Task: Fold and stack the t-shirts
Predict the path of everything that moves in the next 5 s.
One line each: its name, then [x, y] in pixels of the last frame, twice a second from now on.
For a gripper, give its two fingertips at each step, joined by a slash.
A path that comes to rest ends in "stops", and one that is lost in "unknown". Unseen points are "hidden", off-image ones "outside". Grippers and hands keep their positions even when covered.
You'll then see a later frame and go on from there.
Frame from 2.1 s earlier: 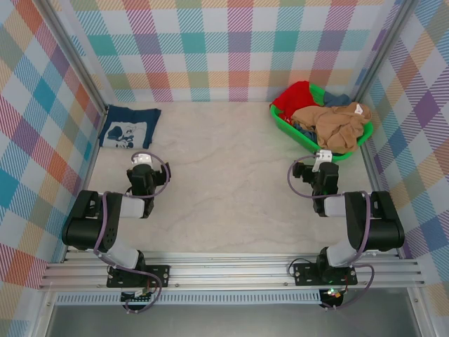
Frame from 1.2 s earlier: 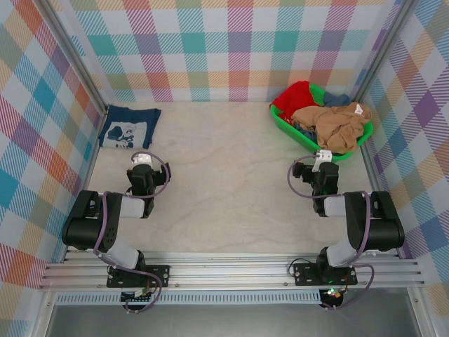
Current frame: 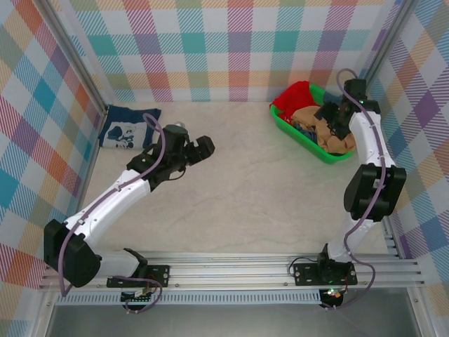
tan printed t-shirt: [335, 126] [335, 126] [335, 126] [321, 108] [270, 127] [233, 163] [224, 171] [222, 173] [225, 169] [215, 173] [215, 173]
robot's left gripper: [187, 155]/[208, 145] [188, 160]/[209, 150] [188, 160]/[208, 150] [187, 153]/[209, 143] [154, 144]/[179, 132] [144, 171]/[165, 161] [173, 212]/[186, 205] [187, 218]/[189, 217] [183, 184]/[183, 184] [153, 195]/[153, 195] [154, 200]/[154, 200]
robot's right gripper: [320, 118]/[334, 131] [325, 126]/[335, 135] [334, 128]/[334, 128] [322, 75]/[322, 75] [261, 36]/[261, 36] [188, 144]/[195, 146] [252, 139]/[261, 144] [272, 172]/[280, 176] [272, 169]/[280, 173] [277, 168]/[285, 171] [279, 172]/[284, 175]

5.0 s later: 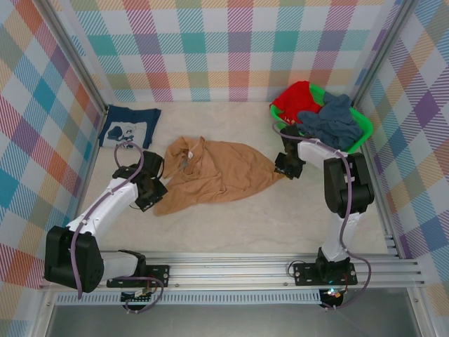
tan printed t-shirt: [215, 173] [215, 173] [219, 175] [225, 178] [232, 181] [233, 181] [233, 181] [233, 181] [233, 181] [238, 160] [233, 122]
robot's left gripper: [154, 200]/[154, 200] [157, 200]/[157, 200] [161, 173]/[161, 173] [187, 220]/[187, 220] [177, 215]/[181, 213] [170, 229]/[175, 227] [170, 227]/[181, 226] [176, 221]/[185, 221] [183, 216]/[183, 216] [182, 141]/[183, 141] [128, 54]/[128, 53]
robot's right gripper: [279, 173]/[285, 175] [282, 175]/[282, 175] [296, 150]/[296, 150] [301, 173]/[301, 173] [303, 181]/[303, 181] [303, 184]/[303, 184] [302, 183]/[302, 183] [302, 184]/[302, 184] [302, 184]/[302, 184] [302, 129]/[302, 129] [326, 74]/[326, 74]

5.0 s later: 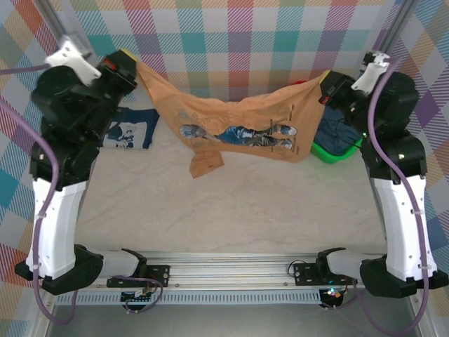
tan printed t-shirt: [233, 122] [189, 133] [195, 140] [200, 147] [206, 154] [210, 158] [212, 161] [206, 152] [200, 144] [205, 156] [211, 173]
robot's left gripper: [126, 52]/[126, 52] [113, 11]/[113, 10] [83, 1]/[83, 1] [134, 119]/[134, 119] [170, 219]/[170, 219] [171, 226]/[171, 226] [170, 206]/[170, 206] [145, 127]/[146, 127] [68, 48]/[68, 48] [139, 29]/[139, 29] [151, 89]/[163, 78]
robot's right gripper: [327, 74]/[327, 74] [297, 46]/[297, 46] [281, 22]/[281, 22] [277, 100]/[277, 100] [278, 179]/[278, 179] [293, 190]/[293, 190] [296, 195]/[296, 195] [296, 120]/[296, 120] [335, 80]/[335, 80] [286, 60]/[286, 60] [258, 95]/[272, 103]

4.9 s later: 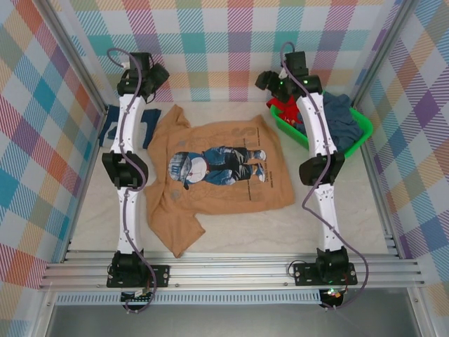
tan printed t-shirt: [211, 173] [211, 173] [211, 173] [211, 173] [211, 173] [212, 163] [213, 140] [210, 124] [196, 117] [196, 69] [198, 150]
robot's left gripper: [150, 86]/[162, 73] [161, 139]/[166, 134] [151, 198]/[158, 190] [158, 230]/[165, 222] [159, 225]/[165, 219] [165, 211]/[165, 211] [151, 135]/[151, 135] [107, 69]/[107, 69] [123, 25]/[123, 24] [109, 25]/[109, 24] [169, 193]/[169, 193]
robot's right gripper: [258, 84]/[272, 92] [266, 134]/[276, 139] [280, 178]/[290, 185] [285, 195]/[295, 202] [288, 202]/[294, 207] [288, 186]/[288, 186] [287, 118]/[287, 118] [307, 78]/[307, 78] [281, 44]/[281, 44] [288, 44]/[288, 44] [276, 160]/[276, 160]

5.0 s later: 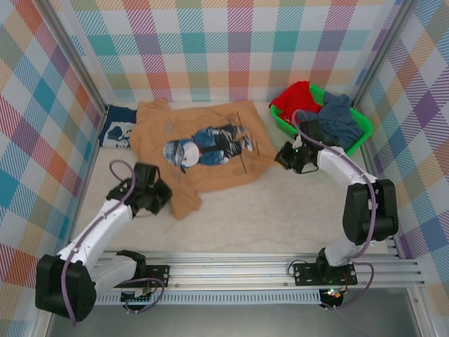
tan printed t-shirt: [198, 150] [201, 163] [209, 168] [218, 173] [216, 175] [216, 176] [214, 174] stops
robot's left gripper: [169, 195]/[169, 195] [170, 218]/[170, 218] [169, 221]/[169, 221] [173, 221]/[173, 221] [158, 228]/[161, 224] [150, 207]/[153, 203] [149, 202]/[151, 199] [139, 188]/[147, 180] [150, 242]/[159, 233] [161, 236]/[161, 236] [161, 232]/[161, 232]
robot's right gripper: [276, 161]/[276, 161] [288, 181]/[288, 181] [298, 198]/[298, 198] [309, 202]/[309, 202] [302, 207]/[306, 210] [292, 192]/[298, 195] [281, 199]/[287, 202] [274, 187]/[284, 192] [286, 205]/[296, 212] [285, 207]/[292, 212] [287, 214]/[292, 218]

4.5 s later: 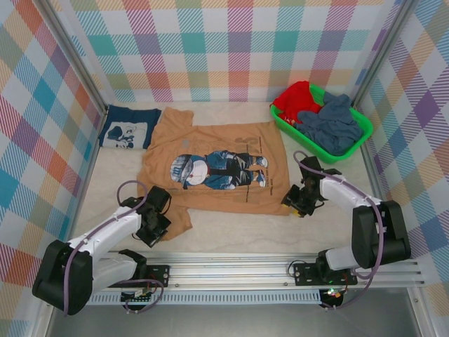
robot's left gripper: [160, 237]/[161, 237] [161, 232]/[162, 232] [161, 231]/[161, 231] [156, 227]/[156, 227] [153, 236]/[153, 236] [163, 209]/[163, 209] [167, 181]/[167, 181] [164, 171]/[164, 171] [162, 163]/[162, 163] [162, 156]/[162, 156] [159, 156]/[159, 156]
robot's right gripper: [285, 206]/[292, 212] [287, 214]/[292, 218] [290, 216]/[290, 216] [291, 205]/[291, 205] [298, 219]/[298, 219] [298, 215]/[298, 215] [294, 196]/[294, 196] [294, 187]/[294, 187] [293, 183]/[293, 183] [292, 176]/[292, 176] [291, 173]/[291, 173]

